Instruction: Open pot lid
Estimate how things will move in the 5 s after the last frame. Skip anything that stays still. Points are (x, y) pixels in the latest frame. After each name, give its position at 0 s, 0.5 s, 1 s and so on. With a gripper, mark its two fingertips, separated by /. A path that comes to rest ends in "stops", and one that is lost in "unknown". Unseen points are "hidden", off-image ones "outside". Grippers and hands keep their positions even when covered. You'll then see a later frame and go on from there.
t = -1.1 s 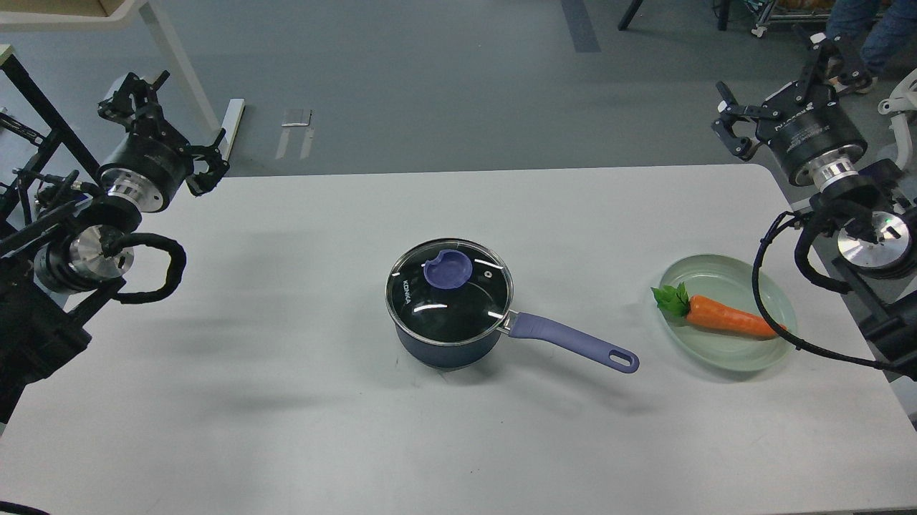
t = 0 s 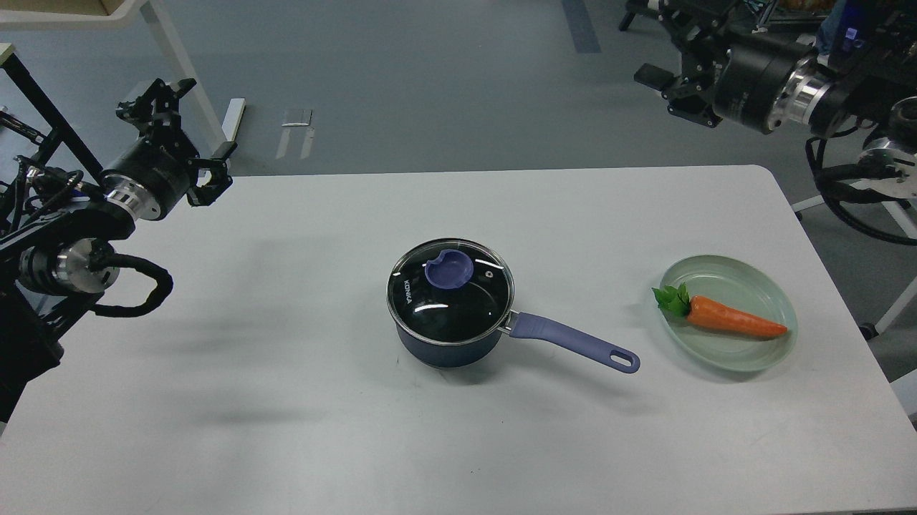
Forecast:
glass lid with purple knob: (449, 290) (449, 290) (449, 290) (447, 292) (454, 288) (454, 288) (454, 288) (454, 288) (456, 287) (460, 273) (346, 295)
robot's left gripper: (189, 82)/(227, 139) (227, 85)/(255, 144) (234, 83)/(260, 141) (302, 84)/(311, 140) (421, 139)/(390, 156) (446, 259)/(408, 225) (457, 269)/(422, 234) (466, 272)/(434, 240) (466, 282)/(447, 262) (470, 263)/(453, 245) (329, 222)/(311, 206)
robot's right gripper: (620, 10)/(631, 72) (512, 289)/(553, 262) (550, 373)/(568, 337) (553, 356)/(561, 341) (556, 348)/(559, 342) (554, 349)/(557, 344) (555, 351)/(557, 345) (553, 356)/(556, 350) (554, 356)/(557, 350) (556, 355)/(559, 350) (555, 346)/(558, 340)

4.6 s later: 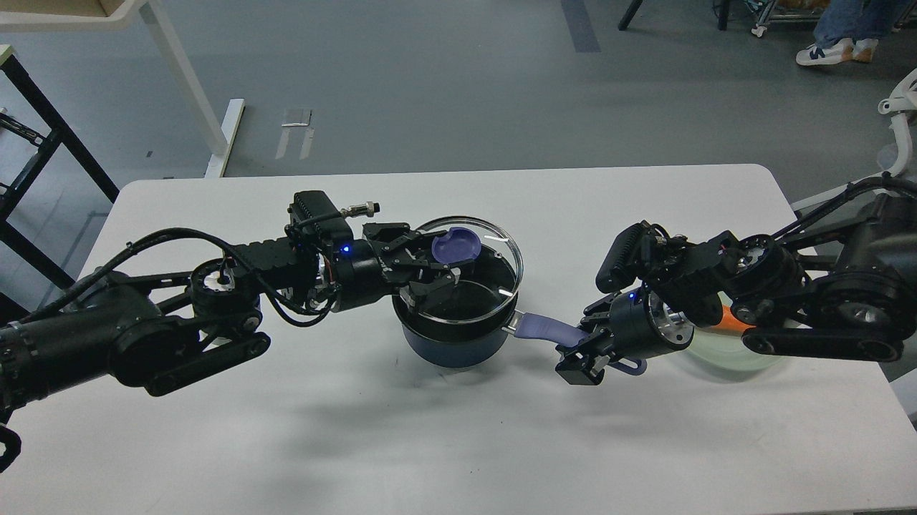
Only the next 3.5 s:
glass lid with purple knob: (460, 270) (333, 298) (214, 324) (222, 343) stops
robot's left gripper: (468, 260)/(450, 241) (309, 232)/(290, 216) (213, 320)/(192, 305) (226, 327)/(186, 299) (200, 171)/(160, 182) (227, 49)/(217, 94) (225, 42)/(257, 99) (179, 69)/(227, 120)
robot's right gripper: (557, 355)/(560, 349) (555, 346)/(558, 340) (557, 348)/(560, 342) (554, 369)/(571, 340) (513, 282)/(550, 248) (573, 25)/(604, 56) outside/(701, 42) (753, 37)/(690, 85)

